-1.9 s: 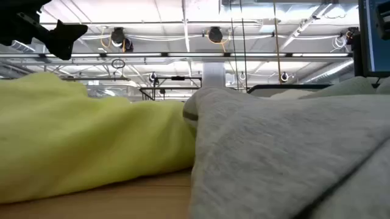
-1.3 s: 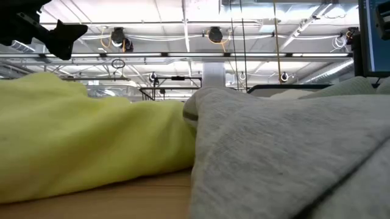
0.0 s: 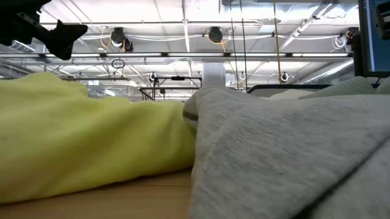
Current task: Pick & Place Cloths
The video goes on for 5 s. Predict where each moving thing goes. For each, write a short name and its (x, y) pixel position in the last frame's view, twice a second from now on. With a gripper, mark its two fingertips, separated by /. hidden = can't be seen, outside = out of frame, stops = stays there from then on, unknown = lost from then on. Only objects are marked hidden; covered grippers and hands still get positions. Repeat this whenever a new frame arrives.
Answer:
robot's right gripper: outside outside outside outside outside outside (376, 18)/(375, 19) (369, 30)/(368, 30) (367, 33)/(363, 34) (357, 22)/(328, 27) (340, 78)/(303, 75)

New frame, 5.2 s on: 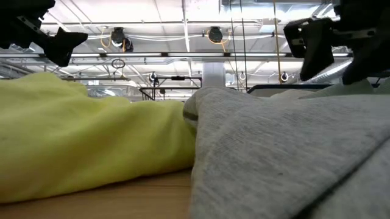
light green sock: (356, 92) (355, 92) (353, 92) (344, 82) (327, 58) (265, 8) (224, 4) (179, 10) (163, 10) (152, 19) (156, 26)
robot's left gripper: (87, 36)/(52, 3) (87, 37)/(52, 4) (87, 37)/(52, 4) (87, 37)/(52, 4) (94, 32)/outside (98, 9)/outside outside outside outside outside outside
robot's right gripper: (342, 83)/(305, 81) (347, 105)/(314, 101) (337, 113)/(323, 111) (330, 97)/(326, 97) (319, 31)/(318, 31) outside outside outside outside outside outside

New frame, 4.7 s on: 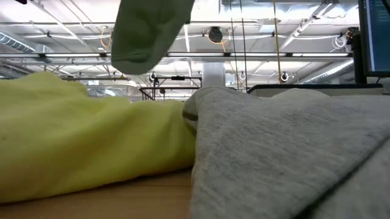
light green sock: (150, 29) (161, 23) (154, 22) (155, 19) (157, 22) (145, 27) (121, 25) (116, 23) (116, 33) (117, 51) (115, 66)
robot's left gripper: outside outside outside outside outside outside (170, 3)/(170, 3) (148, 2)/(148, 2) (136, 19)/(136, 19) (133, 39)/(133, 39) (131, 73)/(131, 73)
robot's right gripper: outside outside outside outside outside outside outside (218, 29)/(212, 28) (252, 14)/(249, 15) (275, 20)/(275, 20) (282, 27)/(282, 27)

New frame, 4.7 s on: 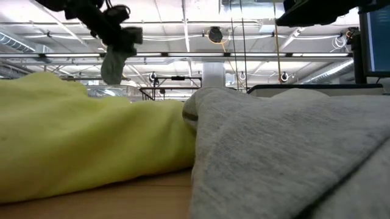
light green sock: (117, 58) (114, 70) (111, 82) (108, 94) (108, 96) (107, 96) (107, 97) (107, 97) hidden hidden hidden
robot's left gripper: (132, 53)/(132, 53) (128, 84)/(128, 84) (118, 99)/(118, 99) (110, 105)/(110, 105) (112, 106)/(112, 106) (111, 108)/(111, 108) (109, 118)/(109, 118) (107, 118)/(113, 117) (110, 110)/(121, 106) (122, 73)/(131, 66) (122, 52)/(127, 40)

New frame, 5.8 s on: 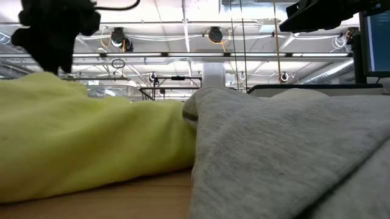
dark teal sock: hidden hidden hidden hidden hidden hidden hidden hidden hidden (22, 68) (62, 43)
robot's left gripper: (55, 84)/(67, 79) (40, 101)/(54, 103) outside outside outside outside/(3, 114) outside/(22, 123) outside/(2, 155) outside outside (64, 0)/(64, 0)

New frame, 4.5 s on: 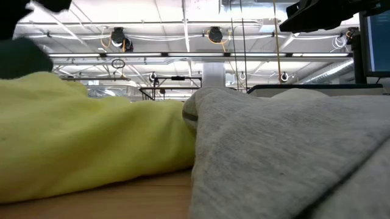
dark teal sock: (22, 68) (62, 43) (134, 33) (155, 26) (144, 32) (130, 44) (118, 61) (113, 70) (99, 86) (96, 97) (100, 101)
robot's left gripper: outside (64, 0)/(64, 0) outside outside (142, 4)/(142, 4) (130, 23)/(130, 23) (119, 40)/(119, 40) (117, 48)/(117, 48) (100, 71)/(100, 71) (83, 92)/(83, 92) (92, 95)/(92, 95)

